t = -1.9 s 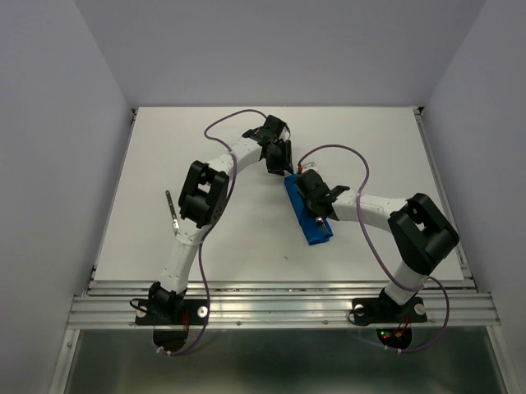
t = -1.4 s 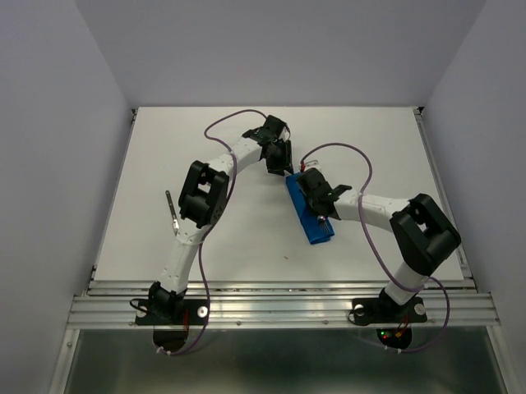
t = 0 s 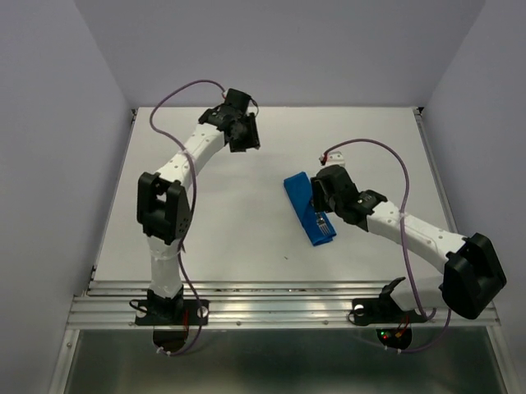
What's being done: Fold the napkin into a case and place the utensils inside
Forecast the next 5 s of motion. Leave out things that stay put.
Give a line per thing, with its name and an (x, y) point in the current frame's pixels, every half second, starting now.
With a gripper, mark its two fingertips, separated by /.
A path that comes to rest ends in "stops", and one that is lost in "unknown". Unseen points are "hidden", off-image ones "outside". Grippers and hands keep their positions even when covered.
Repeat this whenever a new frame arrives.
table knife: (175, 221) (175, 221) (175, 221) (208, 224) (242, 227) (275, 230) (275, 230) (275, 230) (278, 224) (309, 226) (319, 233)
robot's left gripper: (243, 150)/(255, 148) (160, 214)/(175, 204) (170, 207)/(178, 202) (201, 204)/(203, 203) (261, 217)/(267, 212) (245, 206)/(254, 199) (213, 186)/(222, 178) (215, 189)/(224, 182) (224, 179)/(234, 172) (260, 166)/(271, 161) (273, 175)/(283, 171)
robot's right gripper: (318, 199)/(333, 196) (307, 205)/(327, 201) (306, 206)/(327, 202) (305, 208)/(326, 204) (303, 209)/(324, 205) (287, 221)/(301, 216) (268, 225)/(281, 218) (269, 226)/(272, 224) (274, 218)/(274, 218) (313, 213)/(313, 213) (320, 225)/(320, 225)

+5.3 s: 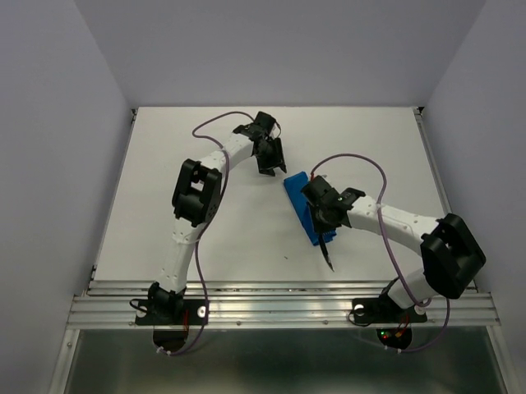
table knife: (321, 238) (318, 237) (315, 232) (314, 227) (312, 223) (312, 223) (313, 224) (314, 224) (313, 221) stops
robot's left gripper: (275, 175)/(286, 172) (280, 177)/(291, 174) (284, 179)/(294, 176) (284, 179)/(294, 176) (284, 179)/(294, 177) (286, 180)/(296, 177) stops
robot's right gripper: (320, 229)/(320, 229) (320, 233)/(320, 233) (314, 223)/(314, 223) (312, 217)/(312, 217) (307, 212)/(309, 211) (306, 214)/(312, 212) (310, 218)/(314, 217) (310, 216)/(311, 215) (307, 211)/(309, 210) (305, 210)/(311, 209) (309, 221)/(314, 219)

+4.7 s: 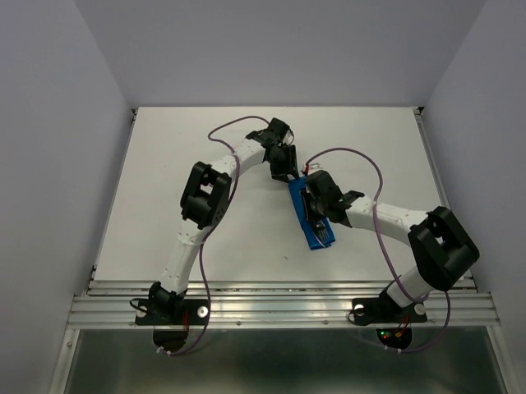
robot's right gripper: (306, 212)/(312, 211) (309, 221)/(314, 220) (309, 222)/(313, 221) (310, 223)/(313, 222) (310, 218)/(313, 218) (309, 217)/(312, 217) (306, 214)/(313, 212) (307, 218)/(314, 217) (306, 223)/(310, 222) stops

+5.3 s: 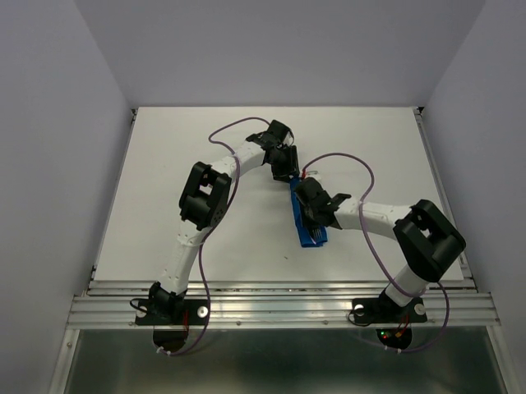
blue folded napkin: (308, 210) (308, 210) (308, 211) (308, 214) (303, 218) (295, 217) stops
table knife: (306, 213) (306, 213) (306, 213) (306, 216) (301, 221) (294, 220) stops
silver fork: (312, 212) (312, 212) (311, 213) (311, 217) (306, 220) (300, 219) stops
robot's left gripper: (291, 182)/(301, 180) (292, 182)/(301, 179) (292, 182)/(302, 180) (291, 186)/(300, 184) (283, 190)/(293, 189) (261, 195)/(271, 193) (244, 191)/(254, 188) (256, 189)/(264, 188) (275, 186)/(275, 186) (277, 187)/(277, 187) (274, 182)/(274, 182)
robot's right gripper: (305, 218)/(308, 217) (304, 217)/(308, 216) (301, 214)/(309, 213) (322, 228)/(322, 228) (323, 242)/(323, 242) (321, 224)/(321, 224) (312, 216)/(318, 215) (304, 220)/(306, 220) (303, 218)/(304, 218) (298, 226)/(303, 224) (297, 225)/(301, 224)

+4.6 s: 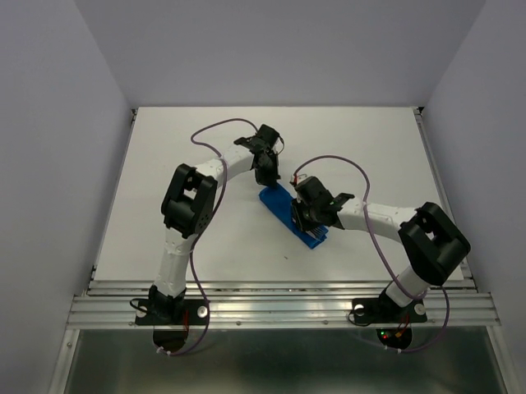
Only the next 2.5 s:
robot's left gripper: (277, 187)/(277, 187) (271, 179)/(271, 179) (251, 191)/(251, 191) (255, 191)/(255, 191) stops
robot's right gripper: (298, 226)/(303, 224) (297, 225)/(301, 223) (296, 225)/(300, 224) (294, 222)/(297, 221) (291, 219)/(294, 218) (287, 215)/(294, 213)

